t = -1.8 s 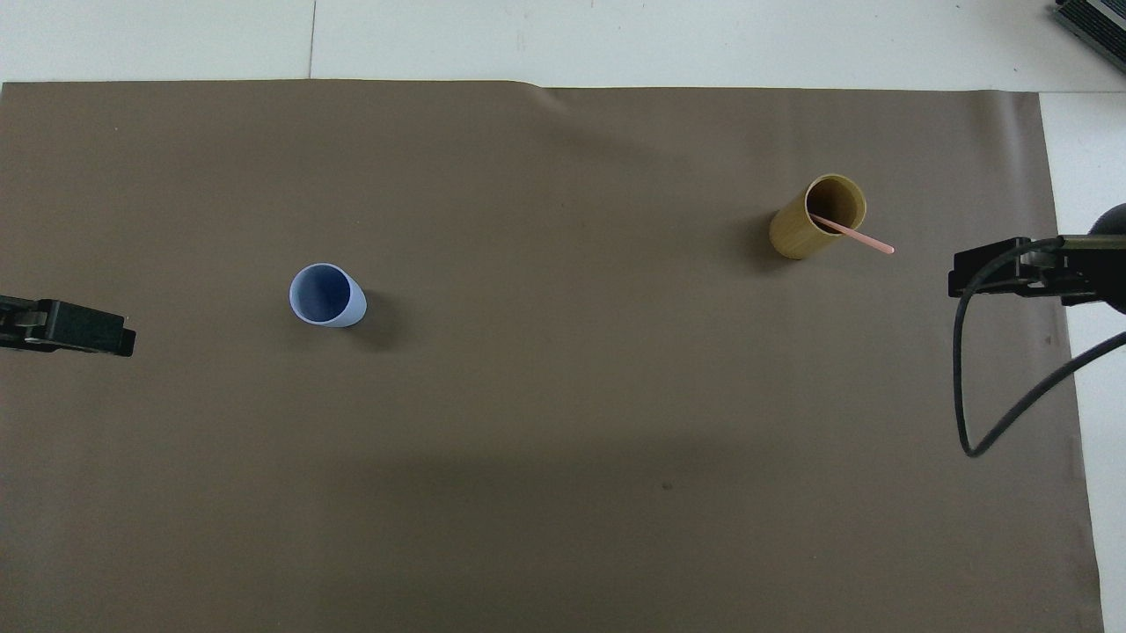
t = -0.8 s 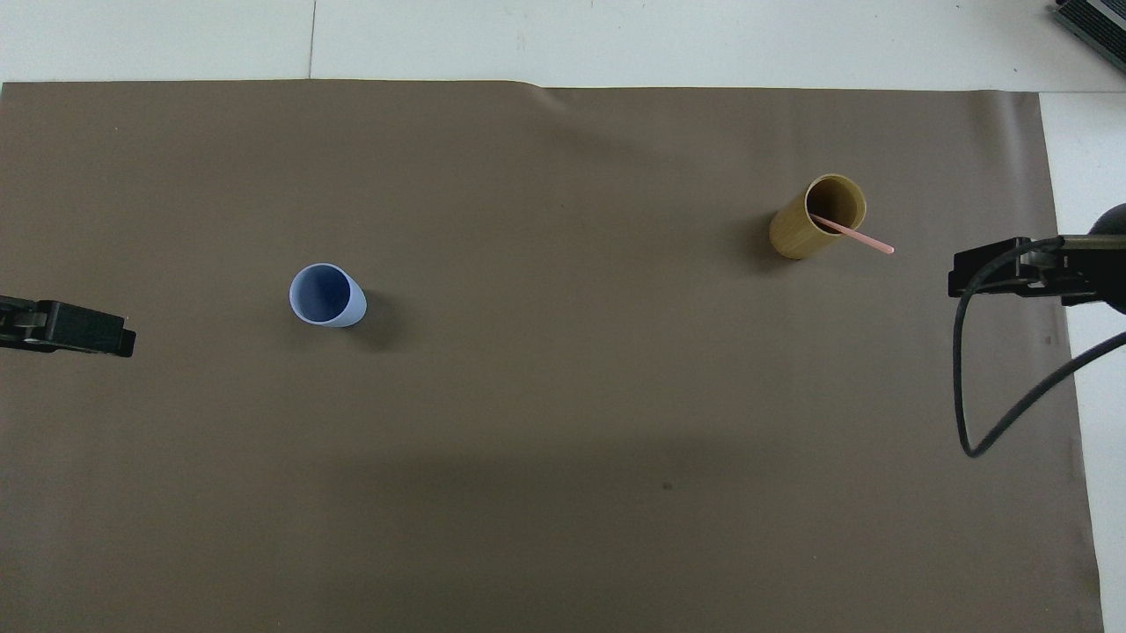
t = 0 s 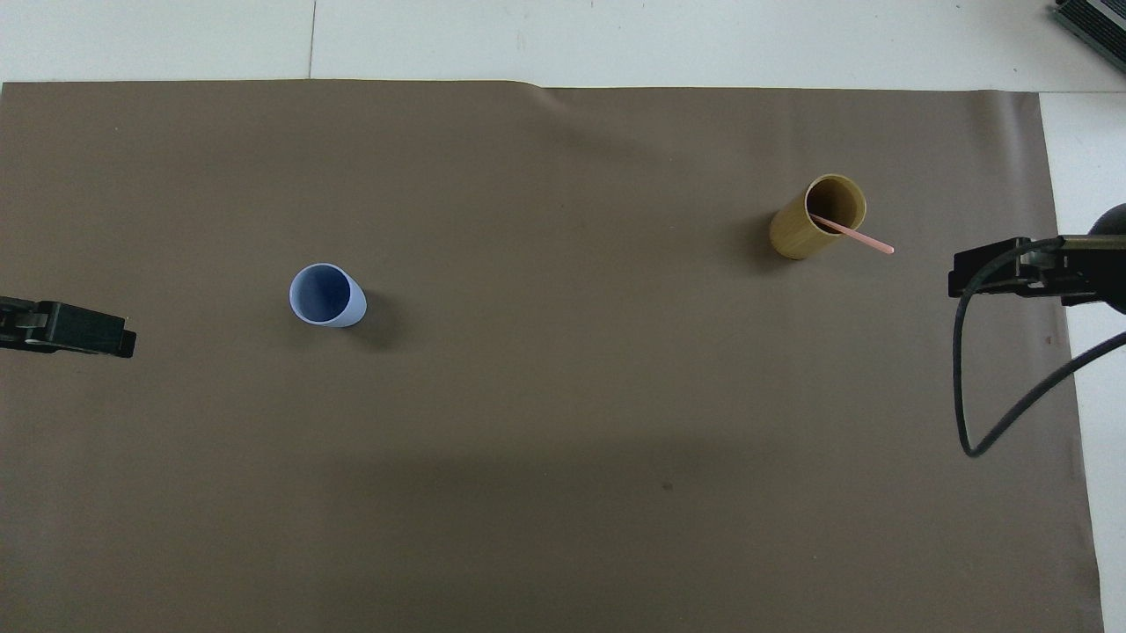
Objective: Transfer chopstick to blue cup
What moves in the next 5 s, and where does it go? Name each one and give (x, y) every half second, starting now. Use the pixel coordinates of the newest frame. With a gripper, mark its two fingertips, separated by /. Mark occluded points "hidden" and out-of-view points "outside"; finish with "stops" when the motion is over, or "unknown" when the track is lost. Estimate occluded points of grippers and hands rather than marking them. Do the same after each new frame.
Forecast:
blue cup: (327, 295) (327, 295) (327, 295) (327, 295) (327, 295) (327, 295) (326, 281) (327, 264) (444, 291) (548, 307) (588, 320)
robot's left gripper: (117, 338)/(13, 332) (107, 336)/(4, 332) (169, 301)/(80, 298) (271, 270)/(197, 273) (316, 286)/(249, 288) (331, 298)/(278, 298) (299, 279)/(296, 279) (304, 257)/(301, 257) (445, 299)/(441, 300) (535, 306)/(532, 306) (559, 316)/(555, 316)
robot's right gripper: (1064, 291)/(958, 284) (1064, 291)/(958, 284) (1066, 291)/(960, 284) (1067, 291)/(961, 284) (1068, 285)/(962, 277) (1068, 282)/(962, 274) (1068, 279)/(962, 271) (1066, 287)/(961, 279) (1066, 286)/(961, 277) (1048, 268)/(946, 260) (1002, 239)/(910, 234)

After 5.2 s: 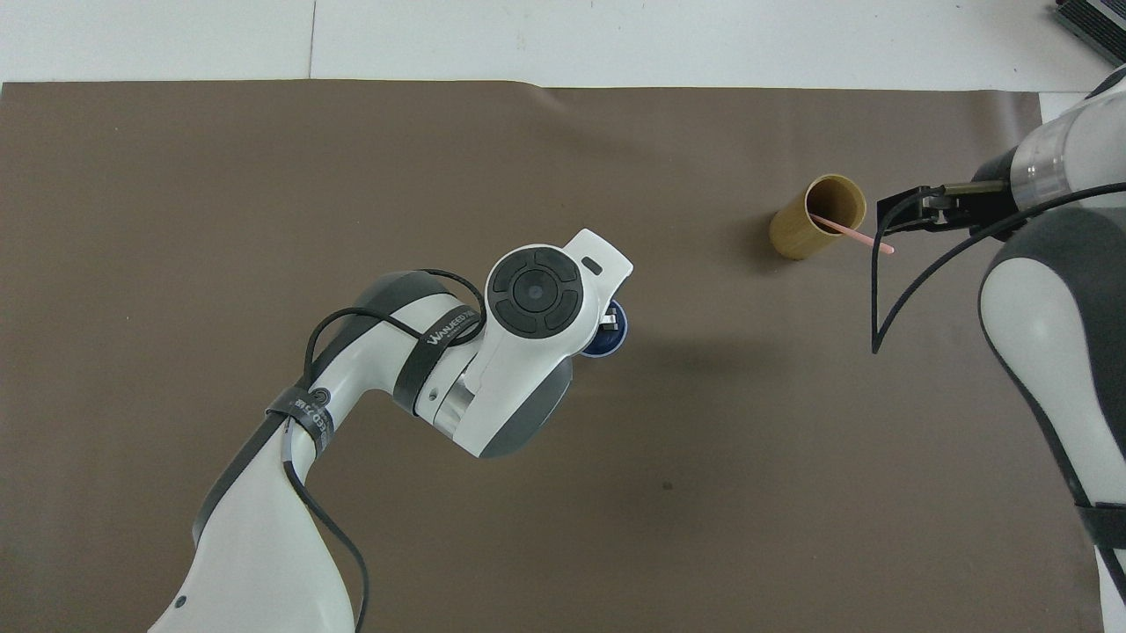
pink chopstick: (848, 232) (848, 232) (848, 231) (849, 222) (853, 207) (802, 238) (667, 319) (621, 341) (615, 347) (608, 352) (593, 358)
robot's left gripper: (566, 325)/(563, 326) (566, 327)/(563, 327) (590, 323)/(537, 329) (543, 282)/(471, 293) (377, 262)/(297, 266) (219, 287)/(133, 280) (151, 299)/(53, 289) (107, 319)/outside (99, 323)/outside stops
robot's right gripper: (969, 224)/(884, 226) (926, 237)/(859, 245) (904, 241)/(873, 247) (891, 240)/(885, 241) (917, 236)/(911, 237) (847, 271)/(839, 270) (693, 341)/(687, 337) (644, 356)/(637, 352) (630, 351)/(625, 347) (659, 357)/(607, 323) (789, 303)/(709, 267)

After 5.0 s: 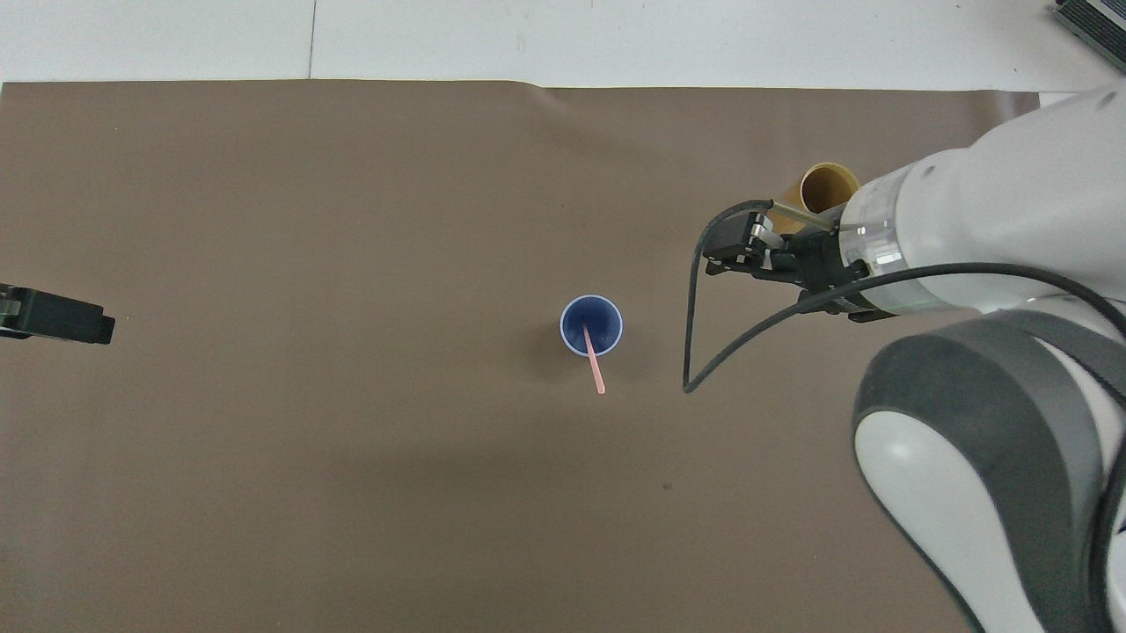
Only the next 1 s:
robot's right gripper: (796, 301)/(715, 266) (872, 289)/(780, 264) (1021, 318)/(917, 307)

